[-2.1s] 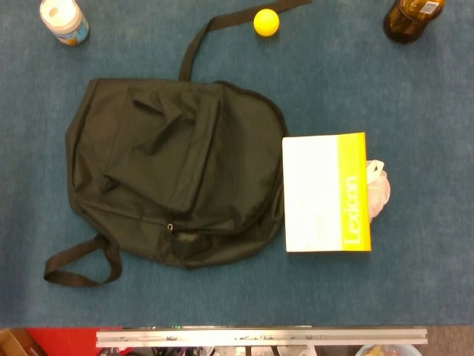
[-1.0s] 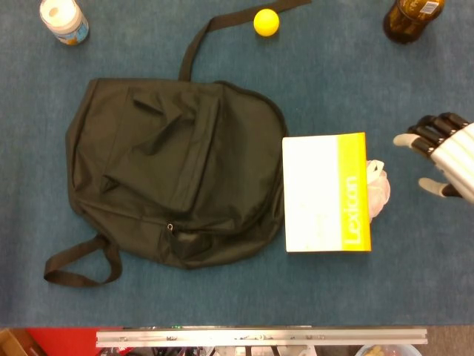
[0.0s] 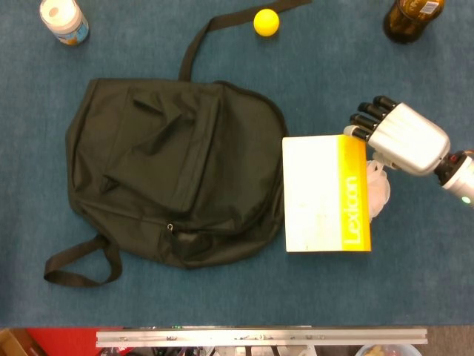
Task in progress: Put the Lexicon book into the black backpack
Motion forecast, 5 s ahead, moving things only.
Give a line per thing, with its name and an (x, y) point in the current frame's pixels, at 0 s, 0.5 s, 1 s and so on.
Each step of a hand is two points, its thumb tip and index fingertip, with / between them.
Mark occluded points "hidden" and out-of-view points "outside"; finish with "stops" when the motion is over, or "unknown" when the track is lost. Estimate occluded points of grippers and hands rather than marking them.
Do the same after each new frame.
white and yellow Lexicon book: (327, 193) (327, 193) (323, 195) (317, 188) (316, 161) (335, 119) (363, 76) (407, 56) (419, 53) (424, 53) (435, 52)
left robot hand: outside outside outside outside outside outside (56, 194)/(80, 124) (121, 214)/(162, 156) (185, 221)/(235, 172) (220, 234)/(273, 191) (235, 235)/(283, 189)
right robot hand: (374, 155)/(345, 131) (357, 153)/(332, 133) (343, 158)/(325, 148) (341, 152)/(327, 144) (353, 134)/(343, 122) (383, 108)/(376, 94) (421, 86)/(416, 70) (463, 75)/(458, 59) (473, 73)/(471, 56) outside outside

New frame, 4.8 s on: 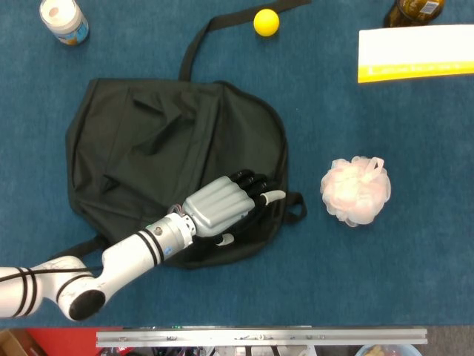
white and yellow Lexicon book: (433, 52) (437, 53) (437, 54) (433, 55) (432, 60) (407, 83) (375, 105) (334, 119) (290, 128) (255, 133) (223, 141)
left robot hand: (232, 237)/(284, 194) (239, 231)/(283, 181) (236, 211)/(274, 158) (226, 180)/(240, 162) (215, 159)/(221, 156) (193, 137)/(197, 134) (177, 120)/(181, 117) (173, 114)/(176, 111) (165, 106)/(168, 103) (157, 97)/(160, 94) (147, 92)/(151, 89)
right robot hand: outside outside outside outside outside outside (433, 113)/(429, 99) (389, 120)/(383, 107) (342, 128)/(333, 113) (301, 129)/(291, 118) (262, 134)/(251, 125)

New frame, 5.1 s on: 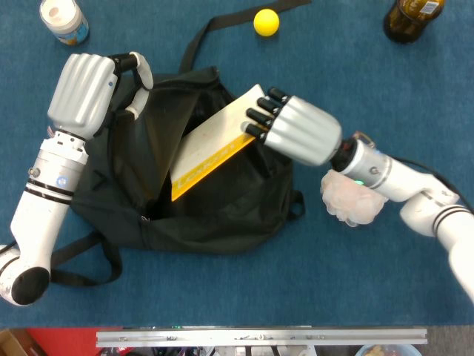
white and yellow Lexicon book: (217, 142) (193, 146) (188, 157) (194, 167) (198, 164) (190, 161) (189, 159) (198, 158) (211, 158) stops
left robot hand: (145, 90)/(149, 88) (144, 90)/(147, 87) (142, 90)/(145, 87) (139, 93)/(142, 90) (136, 96)/(140, 93) (135, 95)/(138, 92) (133, 95)/(137, 92) (132, 97)/(137, 94) (131, 98)/(136, 94) (135, 104)/(140, 100) (147, 120)/(153, 104)
right robot hand: (254, 136)/(243, 127) (224, 139)/(212, 131) (220, 146)/(209, 139) (232, 156)/(221, 150) (232, 156)/(221, 150) (221, 151)/(210, 144) (220, 147)/(205, 136) (233, 142)/(207, 119) (256, 137)/(218, 101) (297, 127)/(253, 83) (354, 103)/(318, 48)

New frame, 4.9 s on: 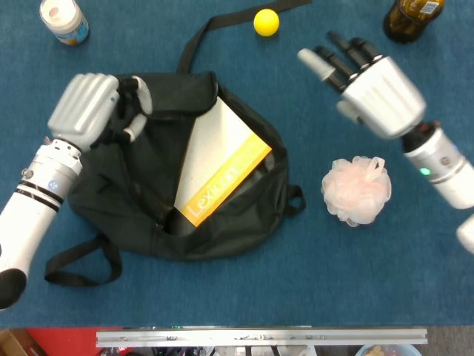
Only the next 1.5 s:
left robot hand: (143, 116)/(148, 112) (163, 134)/(174, 71) (115, 124)/(119, 55) (37, 141)/(35, 86)
right robot hand: (340, 106)/(301, 54) (410, 89)/(388, 22) outside outside

